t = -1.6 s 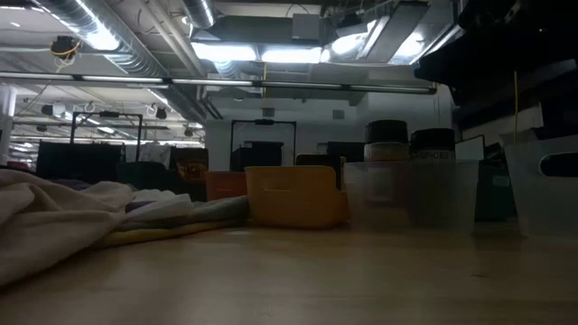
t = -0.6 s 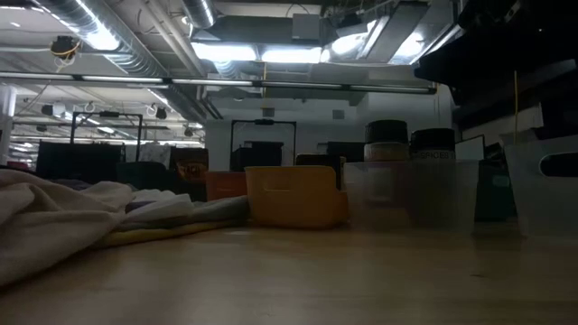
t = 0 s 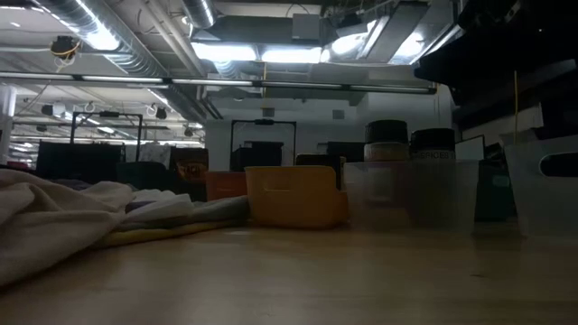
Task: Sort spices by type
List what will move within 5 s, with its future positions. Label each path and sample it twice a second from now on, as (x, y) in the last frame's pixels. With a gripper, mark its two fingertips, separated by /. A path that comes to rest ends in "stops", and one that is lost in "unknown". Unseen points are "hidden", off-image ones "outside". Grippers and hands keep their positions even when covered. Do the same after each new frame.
robot's right gripper: (420, 61)/(415, 70) (422, 68)/(417, 77) (423, 72)/(418, 81) (423, 71)/(418, 80) (423, 72)/(418, 81) (423, 72)/(419, 81) (423, 72)/(419, 81) (424, 76)/(420, 85) stops

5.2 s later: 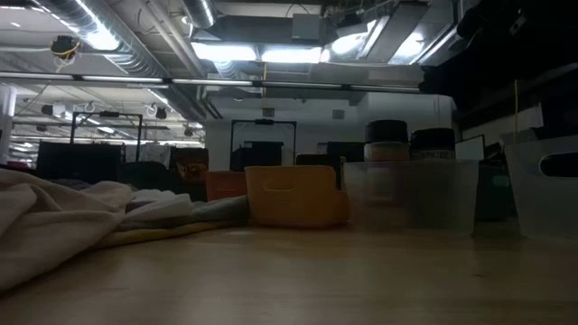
spice jar with black lid: hidden (89, 50) (267, 102) (284, 148) (297, 184) stops
robot's left gripper: outside (111, 45)/(82, 33) (273, 93)/(267, 90) (296, 147)/(290, 147) (302, 156)/(289, 158) (289, 99)/(277, 95) outside outside outside (145, 33)/(124, 7) (157, 63)/(141, 47)
robot's right gripper: (424, 76)/(420, 85) (425, 78)/(420, 86) (426, 80)/(421, 89) (426, 80)/(421, 89) (426, 80)/(421, 89) (426, 81)/(421, 90) (428, 86)/(423, 94) (420, 83)/(418, 91) (441, 37)/(436, 46) (458, 42)/(453, 50) (450, 62)/(445, 70)

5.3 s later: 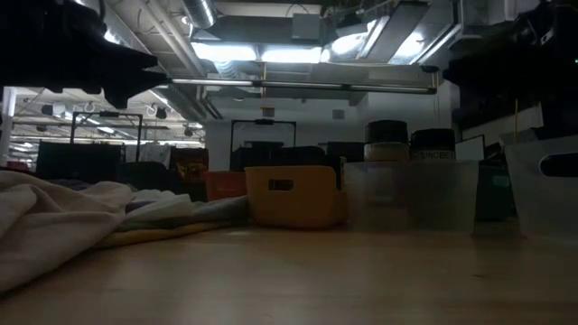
robot's left gripper: (166, 78)/(156, 63) (163, 74)/(147, 57) (149, 41)/(130, 25) (151, 60)/(132, 45) (150, 79)/(131, 66) stops
robot's right gripper: (449, 66)/(445, 74) (448, 64)/(444, 70) (451, 71)/(446, 78) (457, 77)/(452, 84) (461, 99)/(455, 104) (466, 98)/(458, 102) (467, 102)/(459, 105) (466, 98)/(458, 102) stops

